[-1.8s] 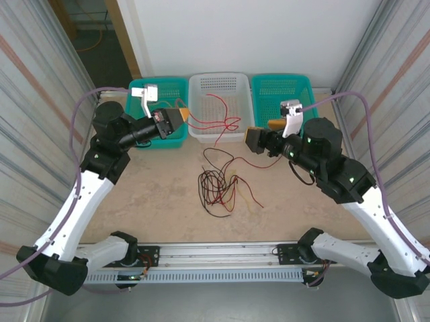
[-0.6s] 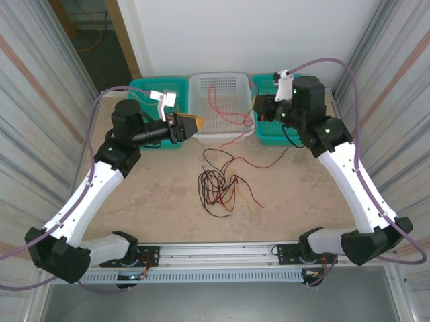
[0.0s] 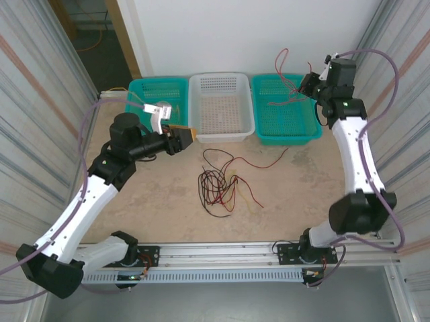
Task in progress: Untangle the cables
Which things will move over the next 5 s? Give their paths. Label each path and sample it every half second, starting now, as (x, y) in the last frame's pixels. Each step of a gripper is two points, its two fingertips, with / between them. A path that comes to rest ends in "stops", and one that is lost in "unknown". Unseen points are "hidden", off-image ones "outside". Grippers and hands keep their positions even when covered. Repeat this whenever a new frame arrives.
red cable: (289, 84) (289, 107) (290, 113) stops
black cable: (217, 162) (217, 162) (217, 162) (217, 162) (217, 162) (217, 162) (216, 163) (216, 165) (215, 163) (214, 158) (213, 152)
robot's left gripper: (189, 130)/(196, 133) (187, 140)/(200, 144) (191, 152)/(195, 152) (200, 166)/(207, 166) (185, 159)/(193, 158) (178, 161)/(187, 159) (181, 161)/(189, 160) (184, 161)/(194, 159) (194, 165)/(202, 162) (200, 165)/(204, 163) (203, 160)/(203, 160)
robot's right gripper: (306, 80)/(307, 80) (294, 90)/(304, 97) (258, 135)/(272, 137) (245, 175)/(258, 175) (219, 167)/(229, 165) (218, 174)/(221, 173) (217, 175)/(222, 174) (219, 177)/(220, 177) (215, 176)/(216, 176) stops

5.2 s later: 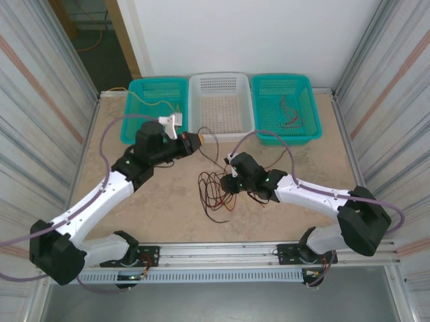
black cable: (212, 150) (206, 125) (210, 108) (218, 96) (224, 113) (220, 111) stops
robot's left gripper: (203, 140)/(204, 139) (196, 106)/(197, 107) (204, 83)/(204, 83) (212, 76)/(219, 75) (211, 82)/(220, 80) (187, 125)/(200, 126) (175, 147)/(191, 146) (190, 165)/(203, 164) (198, 171)/(211, 174) stops
robot's right gripper: (222, 182)/(228, 180) (227, 185)/(231, 185) (239, 163)/(254, 163) (257, 158)/(273, 160) (255, 169)/(271, 171) (232, 179)/(243, 178) (226, 183)/(229, 183) (238, 170)/(251, 169) (270, 163)/(281, 167) (267, 165)/(275, 168) (271, 168)/(271, 168)

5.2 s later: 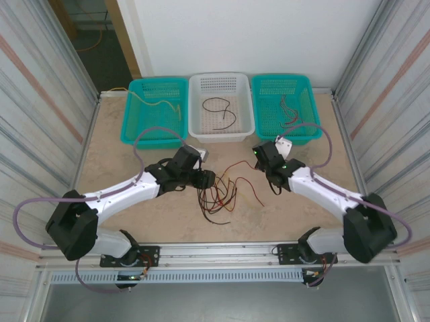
red cable: (247, 168) (254, 158) (265, 125) (278, 101) (285, 102) (282, 119) stops
yellow cable: (232, 191) (236, 189) (235, 190) (235, 191) (235, 191) (235, 191) (235, 191) (235, 191) (235, 189) (235, 176) (237, 162)
black cable: (217, 196) (219, 197) (220, 199) (220, 200) (220, 200) (220, 200) (220, 200) (220, 200) (221, 200) (224, 198) (225, 200)
black cable: (212, 199) (213, 200) (213, 200) (214, 201) (214, 201) (214, 201) (214, 201) (214, 201) (214, 201) (219, 201) (222, 205)
red cable: (233, 192) (235, 194) (235, 197) (234, 199) (234, 199) (234, 199) (234, 199) (234, 199) (235, 198) (239, 192) (242, 197)
robot's left gripper: (201, 175)/(213, 178) (202, 171)/(213, 174) (208, 164)/(220, 169) (207, 163)/(219, 169) (205, 161)/(216, 166) (196, 167)/(209, 170) (199, 173)/(211, 175) (197, 178)/(208, 180) (197, 176)/(208, 178) (201, 173)/(213, 175) (217, 165)/(228, 169)
robot's right gripper: (270, 159)/(271, 160) (284, 128)/(284, 129) (288, 109)/(288, 109) (315, 71)/(315, 71) (301, 64)/(310, 68) (283, 104)/(293, 108) (243, 173)/(253, 173) (241, 182)/(248, 182) (240, 181)/(241, 181) (236, 166)/(237, 166) (239, 153)/(240, 153)

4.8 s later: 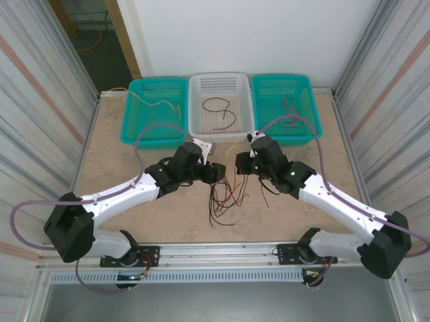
yellow cable: (235, 168) (239, 158) (239, 154) (238, 155) (238, 156) (267, 166) (270, 175) (270, 176) (264, 171) (254, 161) (233, 151)
black cable: (226, 197) (226, 200) (227, 201) (228, 202) (229, 203) (234, 204) stops
black cable: (221, 202) (223, 207) (224, 210) stops
red cable: (241, 188) (244, 204) (245, 211) stops
robot's left gripper: (213, 166)/(224, 170) (218, 164)/(230, 169) (214, 154)/(224, 162) (226, 149)/(232, 155) (227, 155)/(227, 155) (218, 165)/(218, 165) (209, 152)/(211, 154) (207, 153)/(210, 155) (202, 150)/(203, 151) (196, 147)/(204, 150) (194, 140)/(203, 144)
robot's right gripper: (237, 158)/(238, 158) (241, 151)/(241, 151) (244, 145)/(244, 145) (242, 147)/(242, 147) (246, 149)/(247, 149) (266, 144)/(272, 145) (265, 147)/(277, 149) (275, 167)/(291, 173) (281, 170)/(286, 171) (275, 164)/(276, 164) (247, 149)/(248, 149)

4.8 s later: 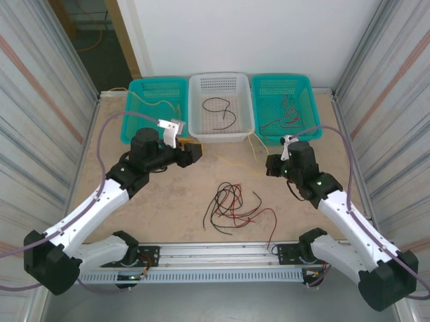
yellow cable: (250, 158) (214, 144) (207, 147) (205, 146) (207, 151) (192, 140) (150, 104) (155, 115) stops
robot's left gripper: (194, 143)/(204, 147) (195, 133)/(204, 137) (200, 131)/(204, 136) (203, 133)/(204, 134) (200, 146)/(200, 146) (187, 138)/(188, 138) (139, 98)/(140, 98) (141, 97)/(153, 90) (146, 100)/(163, 98) (163, 144)/(183, 147) (163, 150)/(179, 151)
robot's right gripper: (268, 158)/(268, 158) (235, 145)/(236, 145) (227, 147)/(227, 147) (227, 143)/(227, 142) (249, 127)/(249, 127) (243, 134)/(256, 131) (250, 139)/(264, 138) (252, 142)/(266, 141) (241, 150)/(254, 150) (234, 206)/(248, 203) (245, 205)/(247, 205)

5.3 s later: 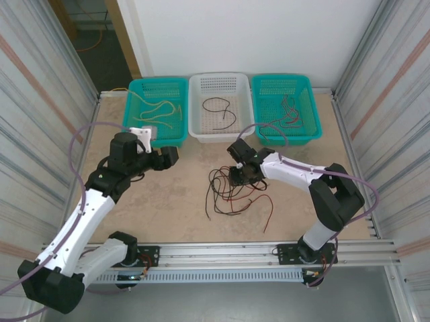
black cable: (230, 188) (230, 188) (229, 188) (227, 184) (226, 177) (226, 170) (225, 161) (223, 153) (219, 146) (219, 140) (220, 134)
black cable: (226, 195) (226, 195) (226, 196) (226, 193) (226, 190) (225, 189) (223, 188) stops
red cable: (247, 198) (247, 198) (247, 198) (246, 196) (245, 194) (244, 193) (243, 193) (239, 190) (233, 185) (230, 185) (229, 185)
robot's left gripper: (162, 151)/(177, 151) (171, 156)/(184, 155) (171, 156)/(184, 155) (183, 156)/(196, 157) (202, 164)/(213, 169) (214, 169)/(221, 173) (220, 166)/(220, 166) (212, 141)/(212, 141) (208, 139)/(208, 140) (210, 132)/(210, 132) (213, 125)/(213, 125)
robot's right gripper: (234, 180)/(242, 179) (217, 179)/(225, 177) (216, 185)/(222, 184) (220, 183)/(220, 183) (222, 168)/(222, 168) (229, 162)/(230, 162) (232, 159)/(236, 158) (223, 176)/(238, 172) (232, 176)/(238, 176) (229, 180)/(242, 181) (220, 185)/(235, 183)

